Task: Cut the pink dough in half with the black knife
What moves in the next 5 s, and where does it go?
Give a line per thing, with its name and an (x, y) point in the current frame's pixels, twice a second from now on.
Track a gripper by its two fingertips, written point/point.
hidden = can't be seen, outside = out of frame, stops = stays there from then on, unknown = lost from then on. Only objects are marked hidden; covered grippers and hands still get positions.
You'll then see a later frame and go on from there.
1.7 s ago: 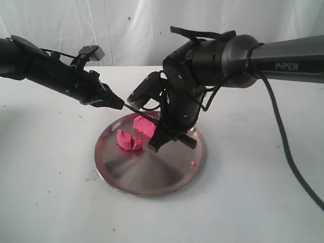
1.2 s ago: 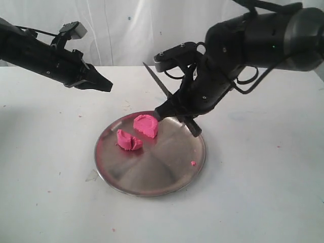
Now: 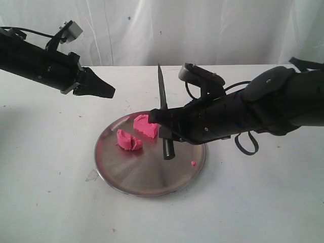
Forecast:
black knife: (165, 114) (171, 98) (175, 97) (176, 125) (176, 149) (173, 153) (171, 157) stops
robot's left gripper: (113, 95)/(114, 94) (113, 95)/(114, 95) (109, 89)/(110, 89) (98, 78)/(100, 78) (96, 75)/(97, 75) stops
robot's right gripper: (160, 133)/(168, 134) (168, 114)/(176, 114) (176, 123)/(183, 125) (164, 153)/(171, 155) (167, 163)/(174, 167) (168, 170)/(174, 174) (169, 169)/(177, 173) (169, 153)/(183, 160) (198, 137)/(216, 141) (225, 115)/(225, 115) (221, 166)/(221, 166)

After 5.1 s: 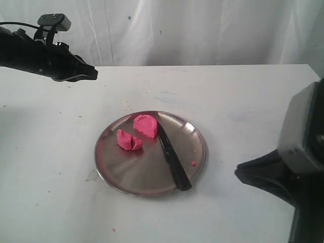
robot's left gripper: (96, 75)/(97, 75) (96, 75)/(97, 75) (96, 75)/(97, 75) (96, 75)/(97, 75) (96, 75)/(97, 75) (96, 75)/(97, 75) (96, 75)/(97, 75) (96, 75)/(97, 75) (96, 75)/(97, 75) (96, 75)/(97, 75) (94, 68)/(95, 68)
robot's right gripper: (236, 175)/(236, 175) (306, 159)/(306, 159) (305, 161)/(305, 161) outside outside outside (320, 178)/(320, 178) outside outside stops

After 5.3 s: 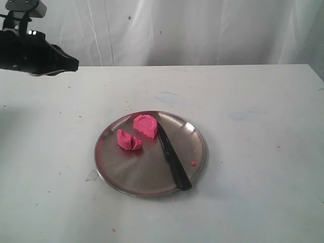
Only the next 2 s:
robot's left gripper: (74, 65)/(76, 65) (22, 18)/(24, 18) outside outside outside

